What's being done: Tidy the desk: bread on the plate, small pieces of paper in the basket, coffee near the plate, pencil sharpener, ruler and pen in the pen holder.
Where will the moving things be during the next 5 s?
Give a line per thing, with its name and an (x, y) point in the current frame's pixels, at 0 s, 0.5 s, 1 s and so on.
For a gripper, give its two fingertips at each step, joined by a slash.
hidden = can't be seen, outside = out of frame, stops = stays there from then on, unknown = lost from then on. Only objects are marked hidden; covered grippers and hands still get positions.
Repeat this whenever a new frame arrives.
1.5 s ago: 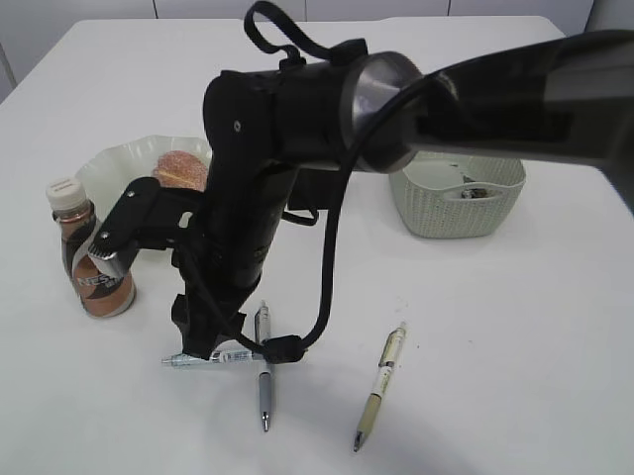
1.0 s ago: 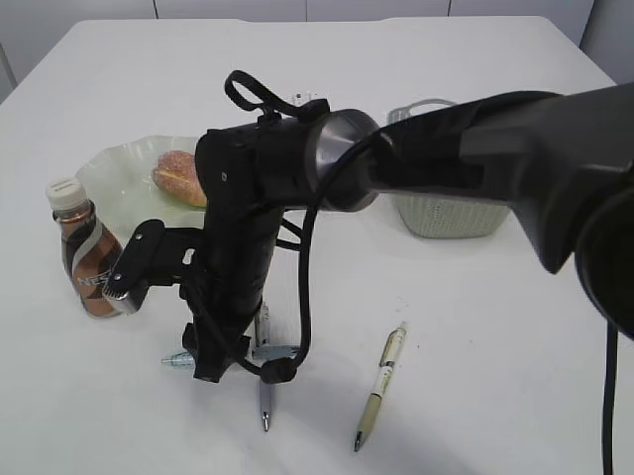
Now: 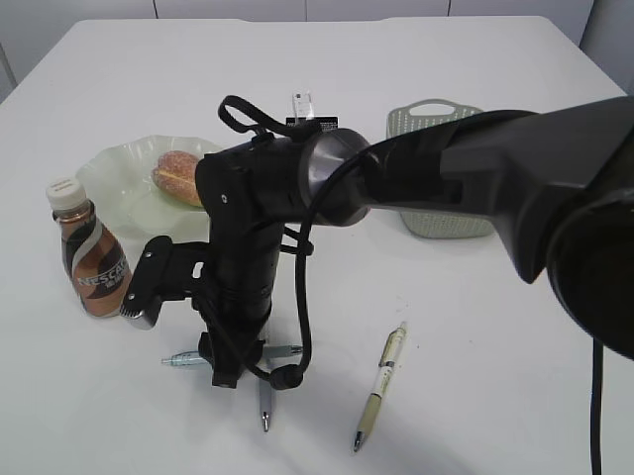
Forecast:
light blue pen: (233, 355) (233, 345) (234, 335) (229, 282) (216, 172) (204, 63) (196, 9) (274, 40) (294, 38) (305, 56) (306, 73)
robot's right gripper: (225, 373)/(230, 339) (231, 373)/(234, 350) (240, 358)/(241, 351) (215, 306)/(220, 300) (203, 249)/(211, 246) (203, 77)/(212, 74) outside (279, 39)/(287, 36) (291, 19)/(298, 19) (302, 55)/(308, 54) (302, 81)/(308, 79)

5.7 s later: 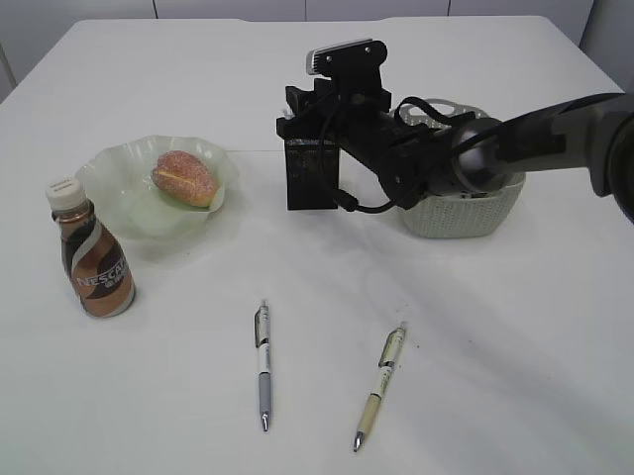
robot's right gripper: (293, 95)/(317, 88) (318, 54)/(346, 50) (408, 122)/(444, 118) (434, 157)/(473, 154) (515, 315)/(563, 316) (450, 262)/(494, 277) (392, 332)/(432, 348) (373, 372)/(409, 389) (362, 366)/(397, 384) (364, 376)/(398, 393) (366, 380)/(401, 398)

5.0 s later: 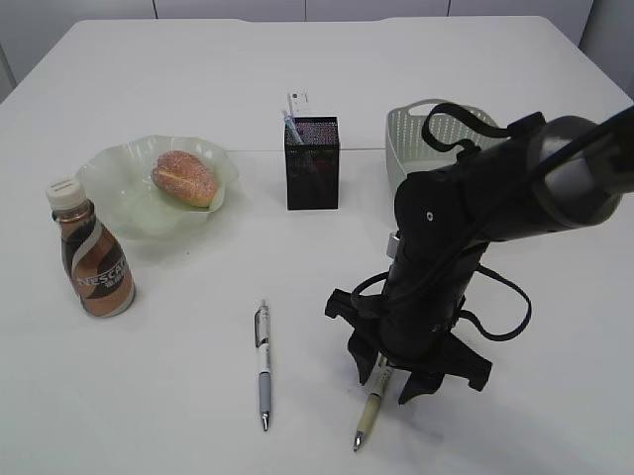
beige pen: (380, 386) (380, 386) (380, 386) (387, 391) (396, 396) (402, 397) (387, 356) (390, 311) (402, 217) (368, 112) (343, 90)
robot's right gripper: (366, 380)/(401, 398) (368, 385)/(403, 403) (368, 387)/(403, 404) (380, 402)/(406, 414) (385, 405)/(400, 412) (394, 406)/(402, 407) (376, 366)/(383, 365) (378, 308)/(385, 307) (413, 240)/(420, 238) (339, 116)/(346, 113) (326, 20)/(332, 18)

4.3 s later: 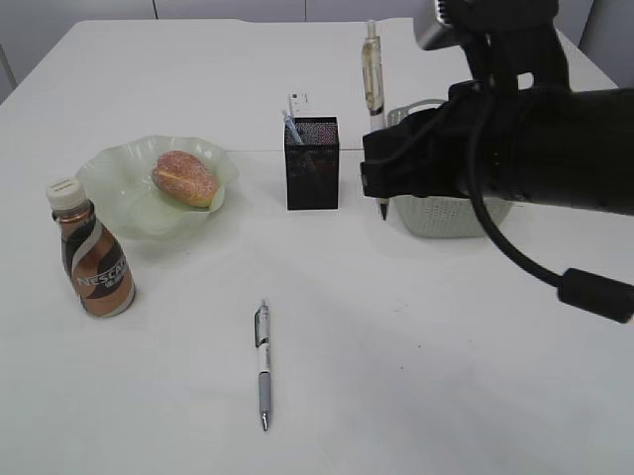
beige pen: (376, 120) (352, 98) (328, 76) (310, 63) (319, 83) (319, 116) (317, 149) stops
robot's left gripper: outside outside outside outside outside outside outside outside outside (14, 254)/(60, 254) (131, 296)/(181, 294)
robot's right gripper: (371, 147)/(378, 145) (338, 14)/(346, 12) (322, 50)/(328, 49) (305, 83)/(311, 81) (320, 103)/(325, 102) (314, 112)/(327, 109) (304, 115)/(327, 110) (294, 122)/(315, 118) (353, 169)/(376, 164) (410, 142)/(437, 137) (472, 240)/(501, 233)

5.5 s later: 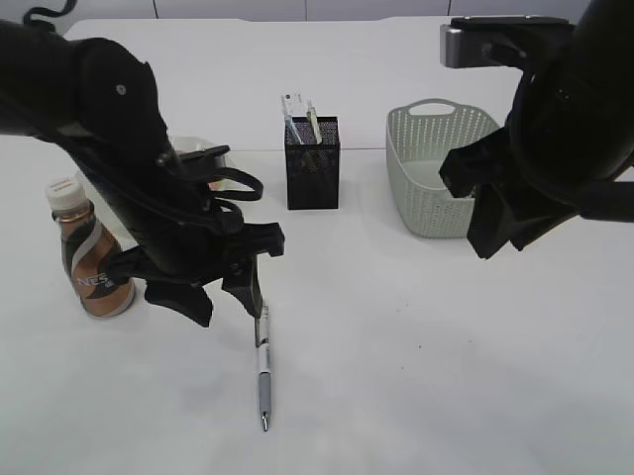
grey and white pen: (263, 365) (263, 365) (258, 368) (253, 370) (248, 373) (235, 333) (232, 284) (256, 211) (280, 138) (275, 75) (313, 63)
robot's left gripper: (212, 320)/(255, 312) (235, 333)/(275, 326) (257, 370)/(291, 367) (261, 364)/(275, 363) (246, 371)/(253, 372) (255, 337)/(261, 338) (203, 290)/(210, 292) (157, 188)/(164, 191) (276, 148)/(282, 152) (268, 84)/(274, 84) (322, 63)/(327, 64)
robot's right gripper: (479, 245)/(508, 238) (479, 245)/(508, 238) (478, 245)/(507, 238) (478, 245)/(507, 238) (478, 245)/(507, 238) (477, 245)/(506, 239) (461, 249)/(491, 244) (460, 249)/(490, 245) (471, 247)/(500, 241) (475, 246)/(504, 239) (478, 246)/(506, 238)

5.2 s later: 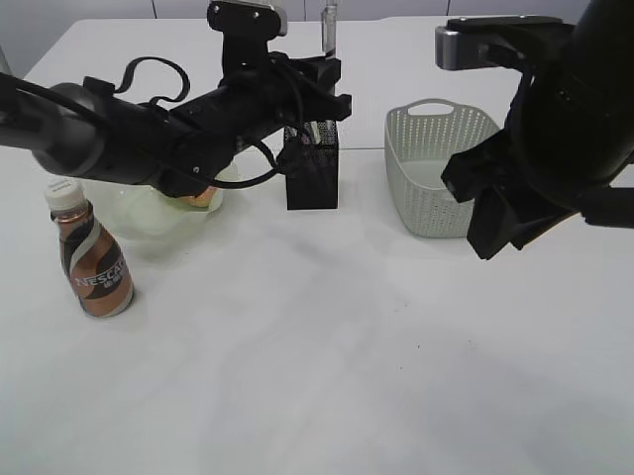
grey and white pen: (328, 61) (324, 71) (320, 81) (319, 115) (320, 155) stops
robot's left gripper: (325, 70)/(330, 71) (310, 70)/(315, 71) (315, 91)/(320, 92) (313, 98)/(325, 101) (297, 115)/(333, 123) (264, 74)/(305, 82) outside/(173, 8) outside outside stops
robot's right gripper: (479, 246)/(507, 237) (480, 245)/(509, 237) (480, 245)/(509, 237) (480, 245)/(509, 237) (483, 244)/(512, 236) (495, 239)/(528, 229) (498, 235)/(557, 219) (552, 128)/(619, 113) outside stops

